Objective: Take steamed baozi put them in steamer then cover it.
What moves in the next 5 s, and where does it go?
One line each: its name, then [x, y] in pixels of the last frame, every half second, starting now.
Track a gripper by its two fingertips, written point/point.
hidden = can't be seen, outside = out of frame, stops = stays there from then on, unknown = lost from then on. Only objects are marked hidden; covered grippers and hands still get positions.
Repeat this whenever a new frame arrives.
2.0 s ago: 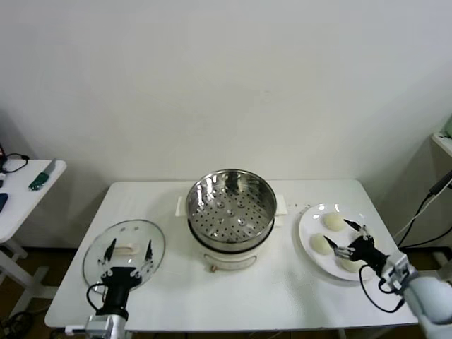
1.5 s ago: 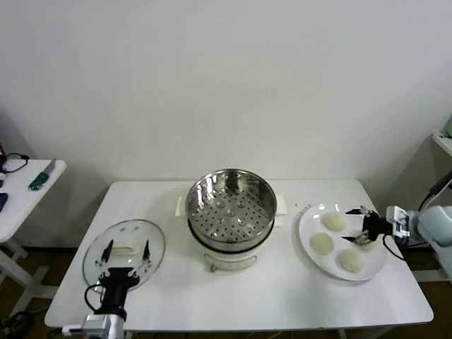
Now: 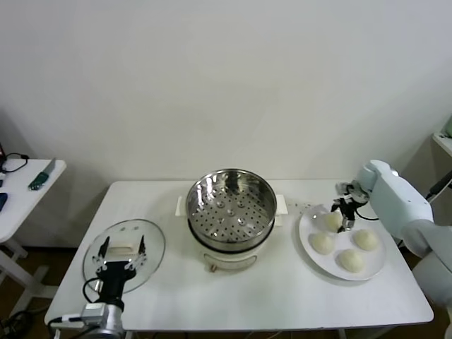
white baozi: [335, 221] [335, 217] [322, 196] [287, 157] [244, 167] [232, 188] [232, 191] [231, 193] stops
robot's left gripper: [108, 236]/[142, 235] [108, 237]/[141, 236] [108, 240]/[141, 239] [108, 247]/[142, 245] [107, 250]/[140, 248] [105, 251]/[139, 248] [106, 252]/[140, 250] [103, 254]/[138, 252] [106, 249]/[140, 248] [106, 250]/[140, 249] [104, 253]/[138, 252]
robot's right gripper: [333, 213]/[339, 231] [335, 210]/[340, 227] [318, 174]/[329, 190] [265, 152]/[284, 164] [231, 171]/[252, 174] [223, 190]/[244, 190] [219, 194]/[244, 193] [233, 178]/[258, 184] [289, 174]/[304, 196] [323, 213]/[332, 237] [323, 229]/[329, 251]

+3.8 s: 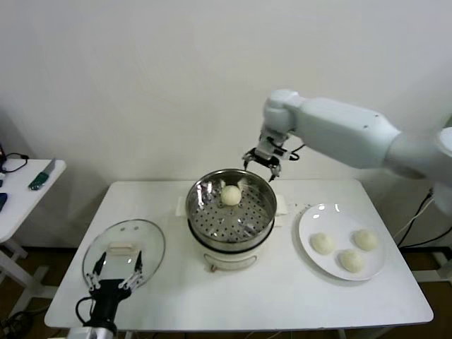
white baozi: [322, 243] [322, 243] [322, 243] [321, 238] [313, 215] [305, 192] [281, 175] [238, 179] [214, 201] [209, 213] [210, 215]
robot's left gripper: [105, 252]/[139, 250] [106, 249]/[141, 248] [105, 252]/[139, 251] [104, 254]/[138, 252] [104, 255]/[138, 252] [108, 253]/[142, 251] [116, 252]/[150, 251] [119, 252]/[153, 253] [114, 255]/[149, 256] stops
robot's right gripper: [262, 168]/[283, 185] [317, 198]/[327, 222] [325, 226]/[332, 249] [321, 233]/[328, 255] [322, 231]/[327, 249] [314, 192]/[317, 209] [272, 158]/[275, 176] [230, 174]/[234, 192] [211, 198]/[215, 217] [210, 203]/[215, 224] [233, 186]/[240, 207]

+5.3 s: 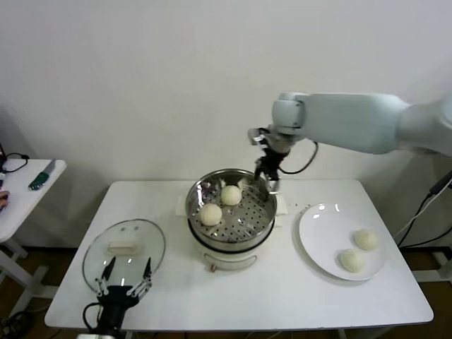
white baozi: [351, 260] [351, 260] [351, 260] [350, 257] [344, 243] [337, 229] [307, 208] [262, 182] [238, 213] [234, 228] [234, 230]
robot's left gripper: [115, 257]/[149, 257] [110, 261]/[144, 261] [104, 264]/[139, 263] [101, 266]/[137, 264] [103, 263]/[139, 261] [107, 262]/[142, 260] [109, 263]/[144, 260] [113, 262]/[147, 260] [111, 267]/[145, 264] stops
robot's right gripper: [272, 181]/[281, 204] [325, 210]/[337, 234] [342, 236]/[354, 260] [347, 247]/[359, 271] [348, 250]/[358, 269] [337, 230]/[350, 247] [298, 182]/[319, 194] [247, 182]/[271, 187] [227, 215]/[250, 214] [224, 231]/[250, 227] [226, 216]/[254, 213]

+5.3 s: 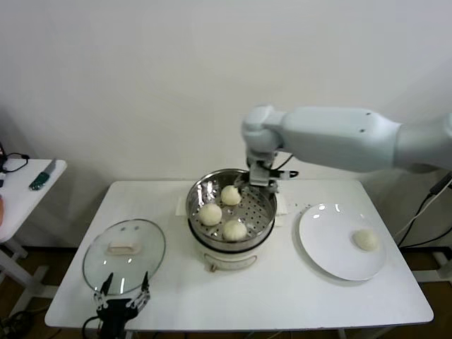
white baozi: [366, 239] [366, 239] [366, 239] [366, 239] [364, 239] [357, 226] [321, 186] [287, 183] [256, 191] [252, 205] [252, 208]
robot's left gripper: [112, 272]/[146, 271] [115, 270]/[149, 270] [113, 268]/[147, 267] [113, 269]/[147, 268] [114, 269]/[148, 269] [114, 270]/[148, 269] [125, 269]/[159, 269] [134, 260]/[167, 263] [138, 254]/[171, 259] stops
robot's right gripper: [251, 192]/[279, 200] [324, 192]/[341, 213] [358, 216]/[371, 238] [364, 229]/[374, 251] [363, 229]/[371, 250] [357, 221]/[363, 238] [320, 174]/[322, 190] [275, 167]/[277, 184] [252, 184]/[255, 201] [254, 199]/[258, 216] [253, 194]/[258, 216]

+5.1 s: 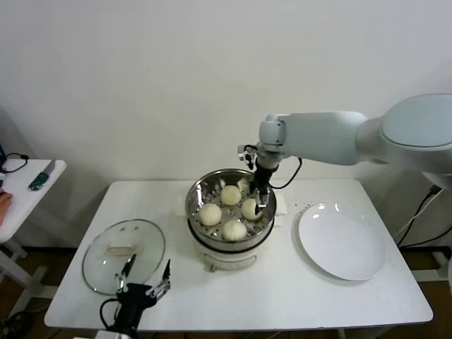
glass lid with white handle: [124, 256] [124, 256] [124, 256] [124, 256] [124, 256] [124, 256] [124, 256] [124, 256] [124, 256] [123, 256] [115, 249]
robot's left gripper: [135, 254]/[168, 258] [130, 250]/[164, 255] [126, 249]/[160, 255] [122, 241]/[156, 249] [124, 236]/[149, 252] [127, 238]/[133, 257] [122, 231]/[125, 249] [120, 226]/[123, 243] [121, 225]/[124, 238] [124, 233]/[124, 236] [117, 225]/[118, 226]
robot's right gripper: [253, 192]/[258, 213] [248, 169]/[249, 192] [258, 144]/[247, 167] [295, 144]/[274, 161] [333, 172]/[308, 182] [357, 200]/[330, 207] [364, 210]/[336, 215] [364, 218]/[336, 224] [360, 223]/[332, 229] stops

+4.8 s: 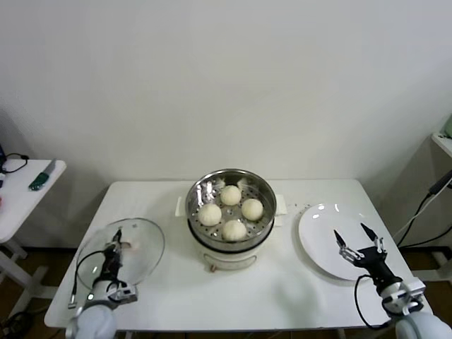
glass lid with white handle: [121, 255] [106, 239] [136, 217] [172, 202] [214, 200] [233, 199] [231, 202] stops
robot's left gripper: [122, 230]/[122, 232] [104, 213]/[105, 215] [114, 187]/[116, 189] [172, 172]/[173, 174] [214, 172]/[214, 174] [232, 173]/[233, 175] [233, 175]/[233, 177] [232, 177]/[232, 179] [231, 176]/[231, 182] [226, 172]/[227, 191] [211, 175]/[217, 197]
robot's right gripper: [362, 223]/[335, 229] [359, 220]/[333, 227] [350, 216]/[324, 224] [351, 217]/[326, 225] [359, 220]/[333, 228] [361, 222]/[335, 230] [362, 222]/[336, 229] [360, 221]/[335, 228] [359, 220]/[333, 227] stops

